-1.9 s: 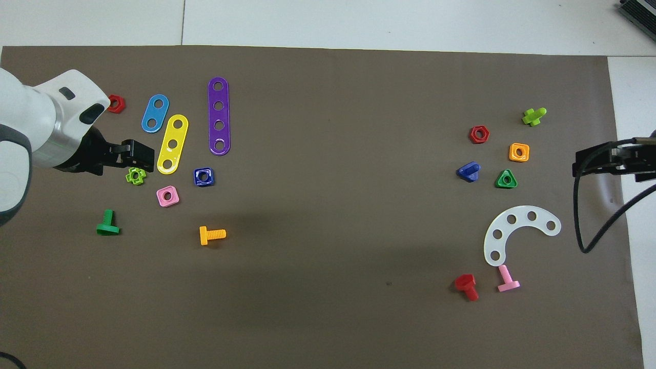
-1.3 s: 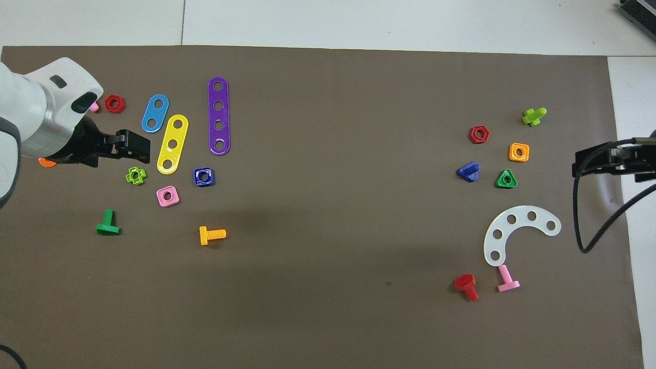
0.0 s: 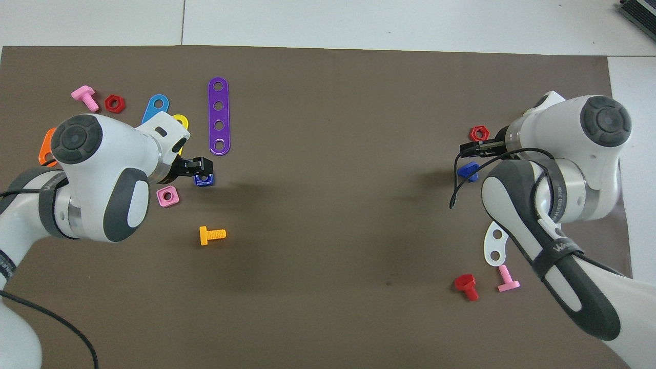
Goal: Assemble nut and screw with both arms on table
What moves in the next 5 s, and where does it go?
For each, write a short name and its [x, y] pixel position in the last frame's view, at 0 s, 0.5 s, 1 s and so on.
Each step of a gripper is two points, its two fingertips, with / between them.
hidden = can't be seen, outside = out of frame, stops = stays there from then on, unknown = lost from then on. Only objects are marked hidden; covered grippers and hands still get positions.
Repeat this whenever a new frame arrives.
blue square nut: [204, 177] [204, 177] [204, 177] [204, 177] [203, 176] [198, 164] [201, 153] [212, 144] [226, 139] [255, 139] hidden
blue triangular-head screw: [468, 172] [468, 172] [468, 172] [468, 172] [470, 169] [427, 155] hidden hidden hidden [334, 170] [334, 170]
robot's left gripper: [205, 169]/[173, 173] [217, 171]/[189, 174] [214, 175]/[187, 177] [213, 177]/[191, 179] [210, 177]/[192, 178] [205, 163]/[187, 164] [207, 152]/[189, 153] [218, 143]/[199, 145] [233, 142]/[214, 143] [276, 140]/[257, 141] [322, 149]/[303, 149]
robot's right gripper: [504, 149]/[467, 153] [495, 162]/[464, 167] [485, 164]/[463, 168] [478, 165]/[468, 167] [476, 165]/[469, 167] [441, 140]/[433, 140] [371, 155]/[363, 154] [343, 163]/[336, 162] [349, 169]/[326, 164] [426, 140]/[387, 128] [531, 128]/[484, 118]

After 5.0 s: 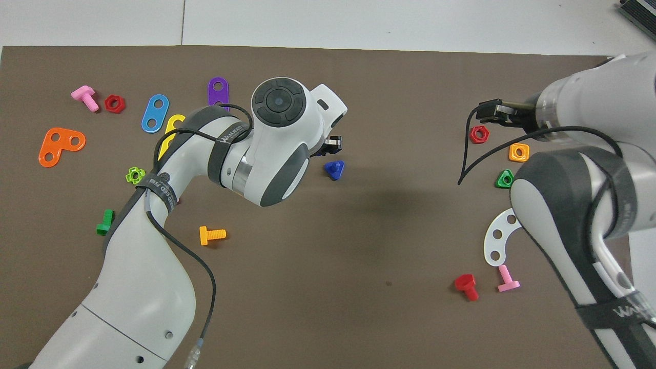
robot's left gripper: [320, 148]/[302, 148] [342, 155]/[324, 155] [342, 161]/[324, 160] [343, 161]/[325, 160] [342, 160]/[324, 160] [343, 162]/[325, 163] [341, 162]/[323, 162] [342, 158]/[324, 159] stops
robot's right gripper: [527, 127]/[481, 117] [620, 164]/[562, 154] [610, 176]/[553, 170] [617, 173]/[559, 168] [612, 178]/[555, 173] [619, 182]/[562, 179] stops

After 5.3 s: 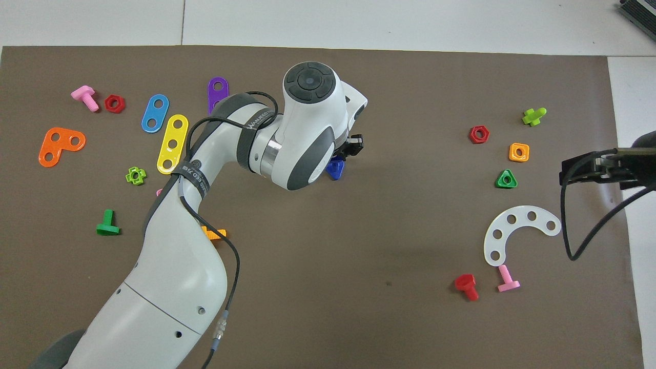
blue square nut: [339, 152] [342, 156] [342, 167] [338, 173] stops
robot's left gripper: [344, 155]/[325, 157] [347, 158]/[328, 160] [346, 167]/[328, 169] [345, 173]/[327, 174] [345, 171]/[326, 172] [344, 149]/[307, 155] [240, 86]/[200, 104] [142, 89]/[99, 104] [96, 119]/[44, 125] [51, 167]/outside [63, 173]/[3, 173]

